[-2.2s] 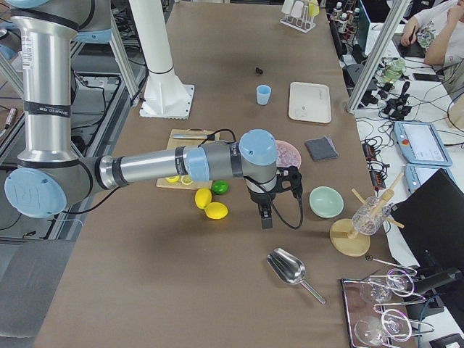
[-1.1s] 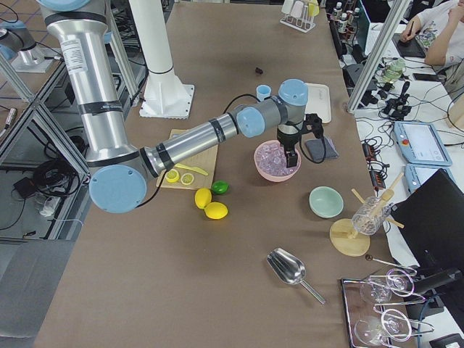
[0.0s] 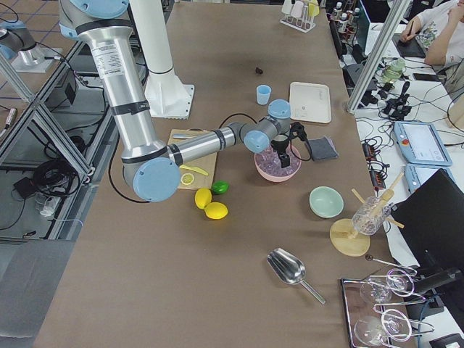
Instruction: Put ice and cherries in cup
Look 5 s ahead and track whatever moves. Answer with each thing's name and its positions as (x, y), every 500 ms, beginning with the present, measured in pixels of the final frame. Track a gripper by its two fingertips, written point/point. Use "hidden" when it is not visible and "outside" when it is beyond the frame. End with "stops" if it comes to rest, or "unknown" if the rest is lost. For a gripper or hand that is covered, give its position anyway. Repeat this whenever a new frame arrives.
clear ice cube: (280, 160) (280, 160) (280, 158) (281, 140) (282, 122) (278, 92) (272, 85) (267, 85) hidden hidden hidden
robot's right gripper: (276, 152)/(284, 167) (275, 155)/(282, 168) (276, 158)/(278, 162) (275, 159)/(277, 164) (279, 138)/(281, 142) (278, 88)/(279, 91) (272, 75)/(273, 78) (267, 82)/(267, 85) (265, 82)/(266, 88) (281, 77)/(283, 88) (301, 117)/(308, 129)

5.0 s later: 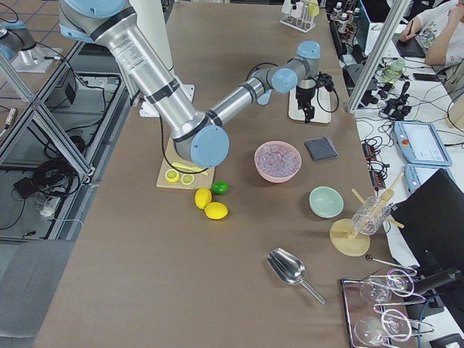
clear ice cube: (285, 169) (285, 169) (285, 169) (285, 169) (285, 169) (285, 169) (285, 169) (285, 140) (285, 103) (279, 95) (272, 92)
robot's right gripper: (301, 119)/(308, 132) (295, 153)/(306, 166) (287, 157)/(297, 169) (282, 158)/(292, 170) (281, 162)/(290, 172) (282, 165)/(288, 172) (282, 168)/(285, 171) (283, 147)/(285, 150) (283, 100)/(285, 103) (274, 78)/(275, 81) (267, 86)/(267, 89)

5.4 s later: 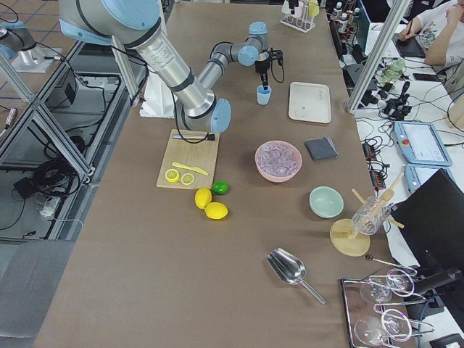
clear ice cube: (288, 167) (288, 167) (288, 167) (288, 167) (288, 167) (288, 167) (288, 164) (288, 155) (288, 146) (286, 133) (276, 110)
robot's right gripper: (265, 87)/(266, 89) (272, 85)/(273, 94) (287, 106)/(292, 118) (289, 140)/(297, 154) (286, 151)/(294, 166) (282, 152)/(289, 167) (279, 153)/(286, 167) (280, 158)/(284, 165) (282, 156)/(284, 160) (288, 122)/(290, 126) (277, 83)/(278, 86)

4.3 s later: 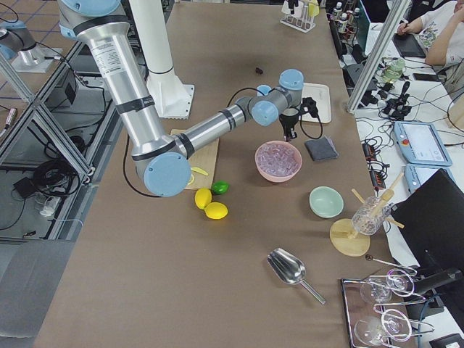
clear ice cube: (289, 140) (279, 117) (270, 95) (264, 86) (263, 88) hidden hidden hidden hidden hidden hidden
robot's left gripper: (296, 7)/(292, 14) (296, 7)/(292, 14) (296, 8)/(292, 15) (296, 9)/(291, 16) (295, 10)/(291, 17) (294, 9)/(290, 16) (294, 9)/(290, 16) (294, 9)/(290, 16) (298, 9)/(294, 16) (297, 18)/(292, 25) (288, 31)/(283, 37)
robot's right gripper: (286, 137)/(288, 141) (282, 89)/(283, 93) (268, 82)/(268, 85) (261, 85)/(262, 88) (262, 85)/(262, 88) (266, 85)/(266, 87) (267, 84)/(268, 87) (268, 79)/(270, 89) (282, 78)/(284, 90) (294, 112)/(299, 127) (286, 145)/(295, 163)

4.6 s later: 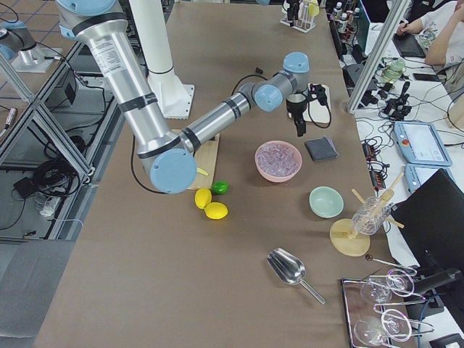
dark red cherries: (259, 71) (259, 71) (259, 71) (259, 71) (259, 71) (259, 71) (259, 71) (259, 71) (259, 72) (264, 73) (269, 75)
robot's left gripper: (295, 22)/(291, 28) (285, 36)/(280, 41) (278, 47)/(274, 53) (268, 60)/(263, 66) (262, 67)/(257, 74) (263, 69)/(258, 76) (262, 70)/(258, 76) (262, 71)/(258, 76) (262, 73)/(260, 76) (264, 70)/(263, 72) (271, 72)/(270, 73)
robot's right gripper: (294, 123)/(300, 139) (284, 152)/(294, 170) (262, 183)/(275, 203) (249, 201)/(261, 221) (249, 203)/(260, 224) (249, 203)/(261, 224) (250, 202)/(261, 223) (251, 201)/(262, 222) (254, 200)/(266, 221) stops

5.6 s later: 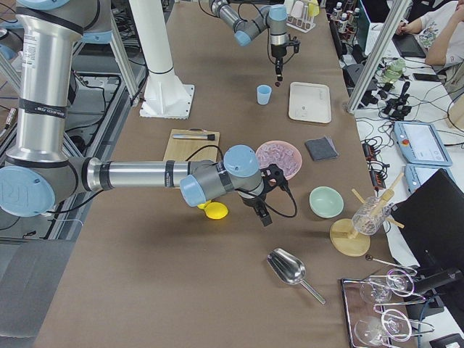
dark red cherries: (278, 83) (271, 85) (264, 86) (263, 88) (261, 88) hidden hidden hidden hidden hidden hidden
robot's left gripper: (280, 80)/(279, 82) (276, 79)/(276, 80) (266, 82)/(266, 83) (264, 83)/(264, 84) (261, 86)/(261, 87) (262, 84)/(262, 87) (266, 79)/(264, 85) (278, 62)/(277, 69) (284, 39)/(283, 46) (275, 13)/(273, 21) outside/(260, 3)

